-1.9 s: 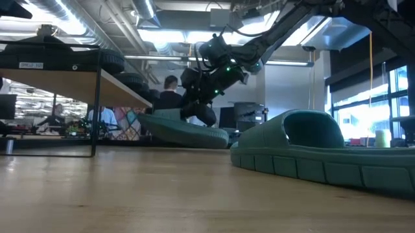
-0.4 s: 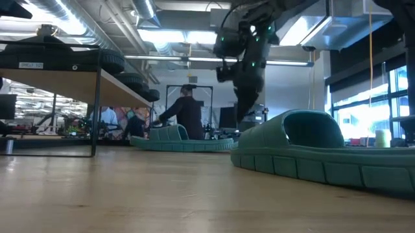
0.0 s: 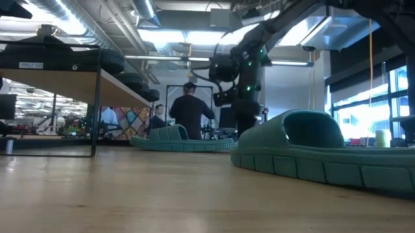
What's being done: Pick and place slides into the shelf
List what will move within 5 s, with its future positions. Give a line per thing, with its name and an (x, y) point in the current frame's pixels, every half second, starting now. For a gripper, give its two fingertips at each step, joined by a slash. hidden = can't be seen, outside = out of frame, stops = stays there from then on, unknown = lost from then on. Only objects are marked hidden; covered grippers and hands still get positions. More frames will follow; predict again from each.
green slide sandal: (181, 140) (153, 139) (148, 139) stops
wooden shelf with black metal frame: (68, 97) (68, 97) (68, 97) (68, 97) (68, 97) (68, 97) (69, 97) (75, 98) (79, 98) stops
robot's left gripper: (31, 15)/(31, 15) (31, 15)/(31, 15) (31, 14)/(31, 14) (36, 1)/(36, 1) outside outside (187, 44)/(187, 44) (191, 96)/(191, 96) (192, 119)/(192, 119) (204, 118)/(204, 118) (199, 137)/(199, 137)
robot's right gripper: (240, 144)/(240, 143) (206, 141)/(207, 141) (195, 132)/(197, 132) (180, 85)/(182, 86) (202, 63)/(204, 66) (226, 81)/(229, 82) (249, 84)/(251, 86) (250, 87)/(252, 90) (253, 94)/(255, 97) stops

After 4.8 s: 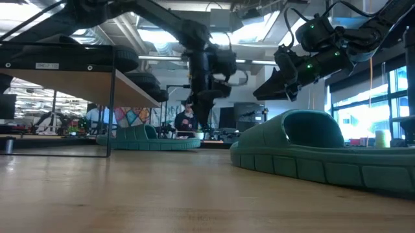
green slide sandal: (148, 139) (142, 139) (136, 139) (124, 139) (115, 138) (112, 138) stops
robot's left gripper: (205, 127)/(205, 127) (202, 141)/(202, 141) (193, 146)/(193, 146) (183, 150)/(183, 150) (171, 148)/(171, 148) (169, 147)/(169, 147) (180, 107)/(180, 107) outside outside (102, 7)/(102, 7) (92, 3)/(92, 3)
robot's right gripper: (253, 95)/(256, 99) (253, 95)/(256, 99) (253, 95)/(256, 99) (253, 95)/(256, 100) (254, 96)/(257, 100) (255, 99)/(258, 103) (255, 99)/(258, 103) (256, 100)/(259, 104) (252, 92)/(255, 96) (251, 91)/(253, 94) (236, 52)/(236, 55)

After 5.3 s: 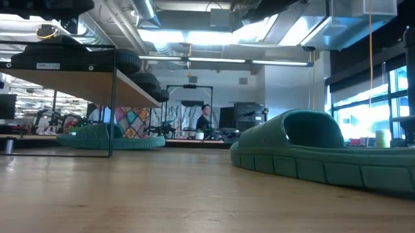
green slide sandal: (326, 154) (326, 154) (326, 154) (326, 154) (326, 154) (326, 155) (326, 154) (326, 152) (321, 136) (289, 98) (231, 96)
robot's left gripper: (92, 4)/(92, 4) (93, 5)/(93, 5) (96, 10)/(96, 10) (97, 12)/(97, 12) stops
robot's right gripper: (251, 21)/(249, 24) (273, 35)/(267, 37) (302, 88)/(289, 84) (323, 91)/(306, 87) (326, 125)/(308, 116) (327, 137)/(308, 126) (311, 129)/(295, 116) (300, 127)/(289, 117) (295, 122)/(294, 121) (257, 89)/(257, 88) (213, 78)/(213, 78)

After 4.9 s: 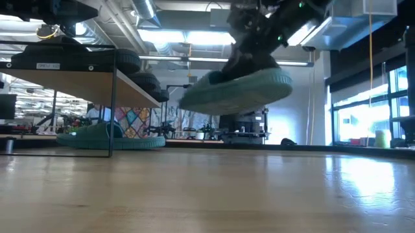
green slide sandal: (235, 92) (212, 110) (188, 127) (172, 137) (169, 140) stops
robot's left gripper: (97, 13)/(97, 13) (97, 13)/(97, 13) (97, 13)/(97, 13) (97, 13)/(97, 13) (97, 13)/(97, 13) (97, 13)/(97, 13) (118, 14)/(118, 14) outside (211, 14)/(211, 14) (222, 68)/(222, 68) (216, 111)/(216, 111)
robot's right gripper: (220, 81)/(219, 81) (199, 97)/(198, 97) (171, 110)/(171, 109) (158, 124)/(157, 124) (160, 128)/(155, 119) (180, 126)/(171, 115) (239, 99)/(227, 107) (265, 88)/(257, 98) (283, 98)/(273, 107) stops

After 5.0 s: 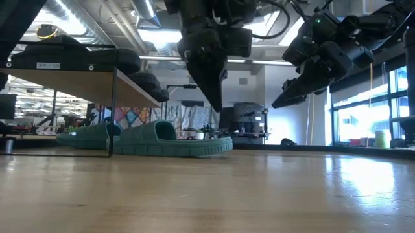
green slide sandal: (169, 140) (169, 140) (169, 140) (163, 140) (130, 140) (102, 138) (89, 138) (86, 138) stops
robot's left gripper: (216, 111)/(216, 111) (238, 121)/(238, 121) (245, 136)/(245, 136) (237, 150)/(237, 150) (205, 154)/(205, 154) (173, 148)/(173, 148) (157, 143)/(157, 143) (154, 140)/(154, 140) (193, 73)/(193, 73) outside (116, 12)/(116, 12)
robot's right gripper: (281, 99)/(272, 107) (281, 98)/(272, 106) (282, 100)/(273, 108) (282, 100)/(273, 108) (282, 100)/(273, 108) (282, 100)/(273, 108) (284, 102)/(275, 110) (285, 103)/(276, 111) (284, 102)/(275, 109) (269, 82)/(260, 88) (263, 69)/(256, 76)

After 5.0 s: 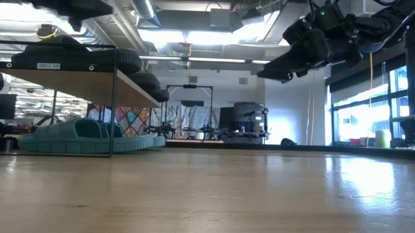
robot's left gripper: (116, 12)/(116, 12) (95, 14)/(95, 14) (99, 24)/(99, 24) (103, 39)/(103, 39) (103, 39)/(103, 39) (103, 39)/(103, 39) (103, 40)/(103, 40) (103, 32)/(103, 32) (92, 24)/(92, 24) (78, 22)/(78, 22) (86, 39)/(86, 39)
robot's right gripper: (263, 69)/(256, 76) (262, 59)/(258, 66) (292, 59)/(287, 68) (302, 58)/(293, 68) (304, 51)/(300, 62) (306, 65)/(309, 73) (313, 66)/(315, 74) (314, 71)/(316, 79) (314, 75)/(316, 82) stops

